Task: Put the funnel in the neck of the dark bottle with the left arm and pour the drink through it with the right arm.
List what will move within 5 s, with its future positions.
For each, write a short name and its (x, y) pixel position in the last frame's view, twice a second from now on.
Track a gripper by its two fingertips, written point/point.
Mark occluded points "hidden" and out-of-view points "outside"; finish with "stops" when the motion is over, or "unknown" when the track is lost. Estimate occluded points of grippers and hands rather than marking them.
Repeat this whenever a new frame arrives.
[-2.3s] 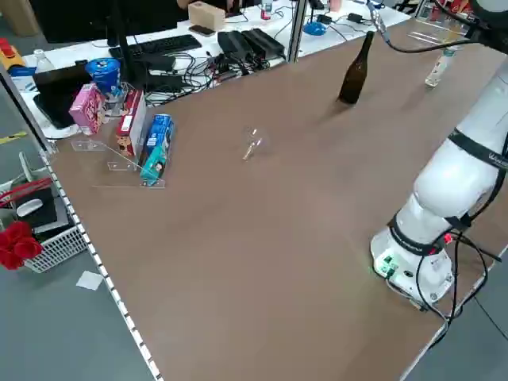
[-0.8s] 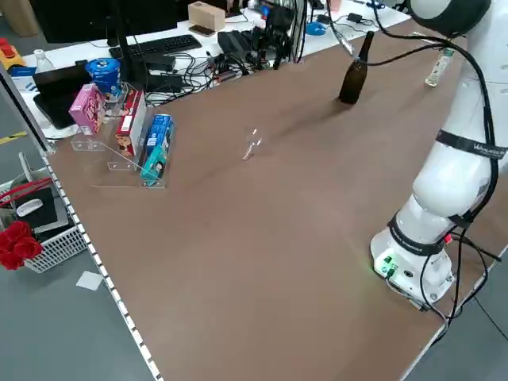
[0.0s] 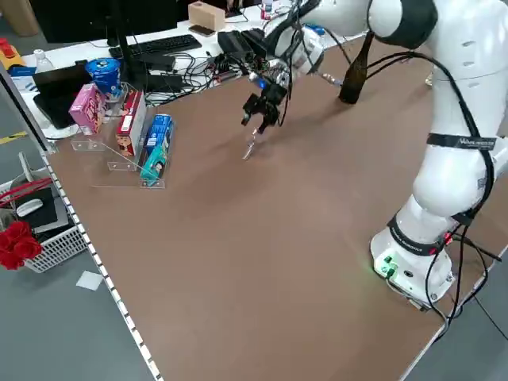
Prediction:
clear funnel: (254, 143) (255, 138) (255, 134) (256, 129) (288, 64) (336, 23) (370, 3) (375, 5) (381, 7) (379, 12) (376, 16)
left gripper: (244, 124)/(260, 133) (245, 123)/(257, 129) (247, 121)/(255, 126) (248, 120)/(253, 122) (280, 57)/(284, 59) outside outside outside outside outside (362, 14)/(366, 16)
right gripper: outside outside outside outside (438, 53)/(458, 61) (435, 58)/(454, 66) (431, 62)/(451, 69) (429, 63)/(449, 70) stops

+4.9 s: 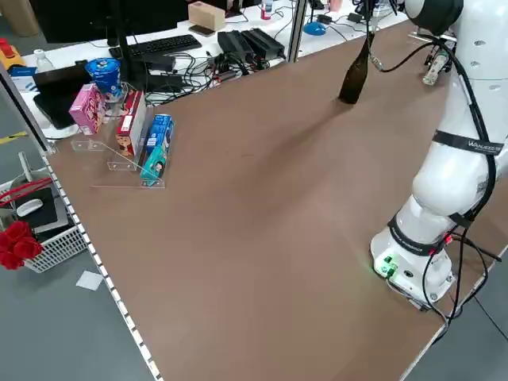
clear plastic drink bottle: (438, 64) (439, 64) (440, 63) (442, 60) (447, 52) hidden hidden hidden hidden hidden hidden
left gripper: (362, 13)/(366, 16) (361, 15)/(365, 17) (361, 17)/(365, 19) (359, 15)/(364, 18) (355, 11)/(364, 14) (347, 16)/(355, 21) (337, 25)/(344, 30) (329, 32)/(336, 38) outside outside outside
right gripper: (427, 64)/(444, 71) (428, 63)/(445, 70) (429, 62)/(446, 69) (431, 58)/(449, 65) (436, 51)/(453, 58) outside outside outside outside outside outside

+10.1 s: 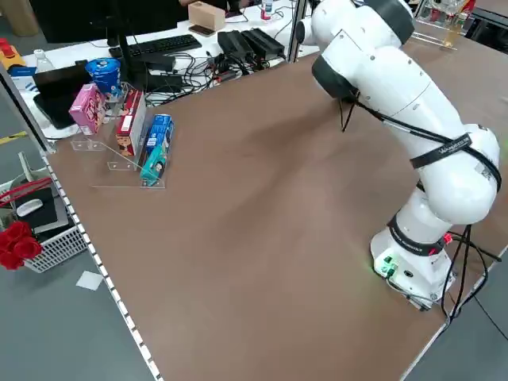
clear plastic drink bottle: (441, 5) (437, 7) (433, 8) (430, 10) (429, 11) (429, 9) (429, 7) hidden hidden hidden hidden

